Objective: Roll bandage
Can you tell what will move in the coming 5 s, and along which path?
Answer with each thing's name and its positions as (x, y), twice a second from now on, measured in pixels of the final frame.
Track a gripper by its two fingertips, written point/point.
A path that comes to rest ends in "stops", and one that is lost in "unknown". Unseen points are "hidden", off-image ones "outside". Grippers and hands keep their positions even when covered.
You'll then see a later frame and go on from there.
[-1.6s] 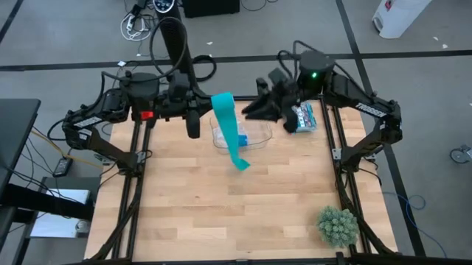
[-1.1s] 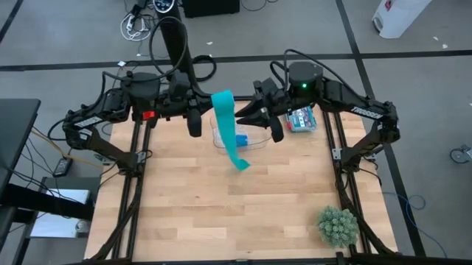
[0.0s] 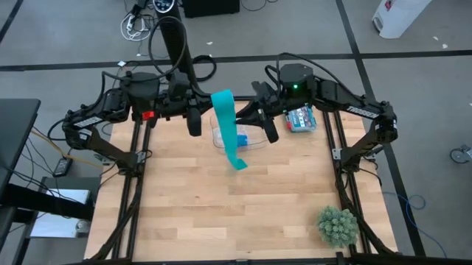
teal bandage roll: (227, 123) (229, 126) (231, 130) (232, 132) (232, 132) (232, 133) (233, 132) (234, 132) (236, 128) (239, 124) (241, 121)
robot's left gripper: (221, 98)/(222, 99) (220, 98)/(221, 99) (221, 94)/(222, 95) (222, 95)/(222, 96) (223, 105)/(223, 106) (227, 113)/(227, 114) (228, 111)/(228, 111) (229, 112)/(230, 113) (229, 106)/(230, 109) (223, 94)/(226, 103) (220, 97)/(222, 106)
robot's right gripper: (235, 123)/(234, 118) (240, 133)/(240, 133) (240, 150)/(240, 150) (238, 131)/(237, 128) (247, 117)/(244, 106) (243, 107)/(241, 95) (240, 112)/(238, 100) (234, 113)/(232, 104) (234, 108)/(234, 108) (236, 105)/(236, 104) (243, 91)/(243, 91)

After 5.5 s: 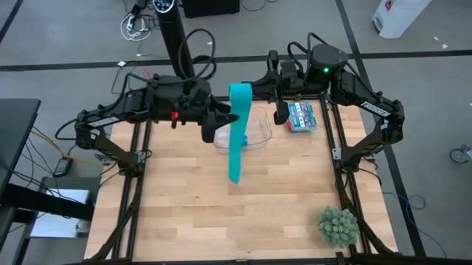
teal bandage roll: (239, 122) (240, 121) (244, 115) (246, 116) (248, 122) (247, 125) (243, 126) (240, 126) (240, 127) (239, 128) (238, 132)
robot's left gripper: (236, 109)/(238, 117) (235, 112)/(235, 112) (234, 110)/(235, 111) (234, 111)/(236, 119) (231, 99)/(234, 107) (231, 96)/(233, 104) (231, 96)/(234, 103) (235, 99)/(235, 100) (234, 97)/(235, 98) (234, 99)/(235, 100) (234, 117)/(234, 117)
robot's right gripper: (243, 88)/(243, 88) (247, 87)/(247, 87) (251, 86)/(251, 86) (252, 88)/(252, 88) (253, 102)/(253, 102) (245, 102)/(245, 102) (242, 102)/(242, 102) (245, 100)/(244, 98) (262, 112)/(260, 108) (248, 123)/(246, 119) (254, 122)/(252, 117)

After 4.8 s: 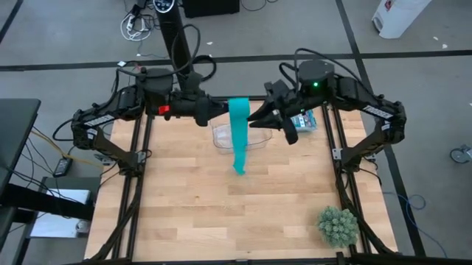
teal bandage roll: (239, 129) (236, 136) (235, 139) (236, 139) (236, 138) (236, 138) (240, 135) (246, 130) (250, 123) (250, 111) (254, 113)
robot's left gripper: (234, 108)/(235, 108) (233, 123)/(233, 123) (232, 123)/(233, 123) (233, 123)/(233, 123) (233, 121)/(234, 121) (233, 121)/(234, 121) (233, 116)/(234, 117) (225, 101)/(227, 103) (233, 111)/(233, 115) (245, 114)/(247, 119) (240, 113)/(242, 120)
robot's right gripper: (251, 126)/(249, 122) (250, 117)/(250, 111) (250, 122)/(249, 115) (251, 122)/(251, 106) (248, 120)/(249, 103) (241, 119)/(241, 109) (241, 118)/(241, 117) (251, 113)/(251, 113) (258, 93)/(258, 93) (257, 86)/(257, 86) (261, 85)/(261, 85)

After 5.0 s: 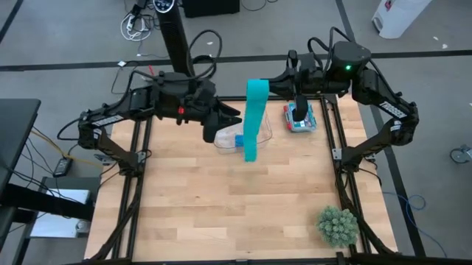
teal bandage roll: (254, 113) (251, 113) (252, 111) (254, 114) (256, 121) (258, 127) (255, 132) (252, 128) (250, 125) (249, 121) (244, 122)
robot's left gripper: (240, 113)/(242, 120) (248, 115)/(249, 118) (250, 116)/(250, 117) (250, 115)/(251, 116) (248, 117)/(249, 126) (242, 105)/(244, 113) (242, 103)/(244, 113) (242, 102)/(244, 112) (248, 104)/(249, 106) (244, 97)/(244, 97) (241, 102)/(241, 102)
robot's right gripper: (261, 85)/(261, 85) (258, 85)/(258, 85) (260, 81)/(260, 81) (261, 82)/(261, 82) (262, 86)/(262, 86) (262, 106)/(262, 106) (256, 111)/(256, 111) (255, 104)/(255, 104) (255, 104)/(255, 103) (270, 92)/(269, 88) (265, 105)/(264, 99)

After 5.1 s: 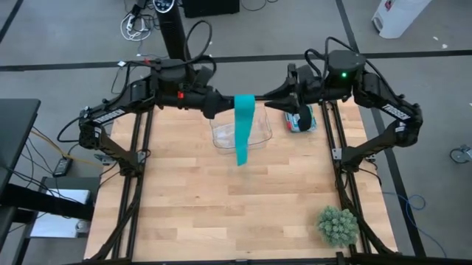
teal bandage roll: (243, 123) (242, 130) (241, 130) (240, 130) (241, 126) (247, 130) (248, 124) (249, 116) (248, 115) (250, 116) (254, 117)
robot's left gripper: (241, 104)/(241, 104) (240, 113)/(240, 113) (239, 113)/(240, 113) (240, 109)/(241, 109) (241, 103)/(242, 105) (231, 94)/(230, 96) (237, 106)/(237, 108) (244, 119)/(246, 122) (244, 117)/(246, 120) (242, 120)/(242, 120) (244, 114)/(245, 114)
robot's right gripper: (265, 104)/(264, 98) (257, 110)/(256, 98) (248, 113)/(247, 99) (248, 110)/(248, 109) (249, 112)/(249, 112) (257, 108)/(257, 108) (259, 97)/(259, 97) (259, 94)/(259, 94) (259, 91)/(259, 91) (265, 89)/(265, 89) (269, 100)/(269, 100)

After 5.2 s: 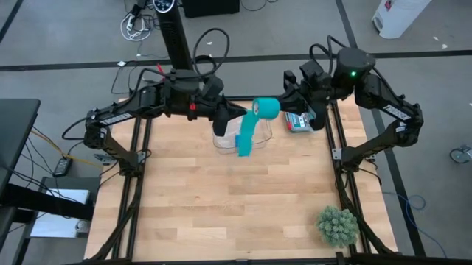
teal bandage roll: (255, 118) (266, 135) (262, 146) (255, 140) (251, 135) (248, 136) (246, 128) (247, 121) (250, 122) (254, 124) (257, 125)
robot's left gripper: (246, 110)/(247, 112) (245, 108)/(246, 110) (244, 112)/(245, 116) (242, 113)/(244, 123) (245, 112)/(247, 122) (246, 117)/(247, 118) (243, 106)/(244, 107) (244, 99)/(244, 100) (243, 97)/(244, 98) (240, 96)/(240, 97) (238, 90)/(239, 91)
robot's right gripper: (269, 107)/(269, 107) (274, 127)/(274, 127) (263, 129)/(263, 129) (260, 121)/(260, 121) (255, 122)/(255, 122) (253, 121)/(252, 120) (272, 116)/(270, 113) (259, 122)/(258, 117) (253, 119)/(252, 114) (257, 132)/(257, 132) (261, 136)/(261, 136)

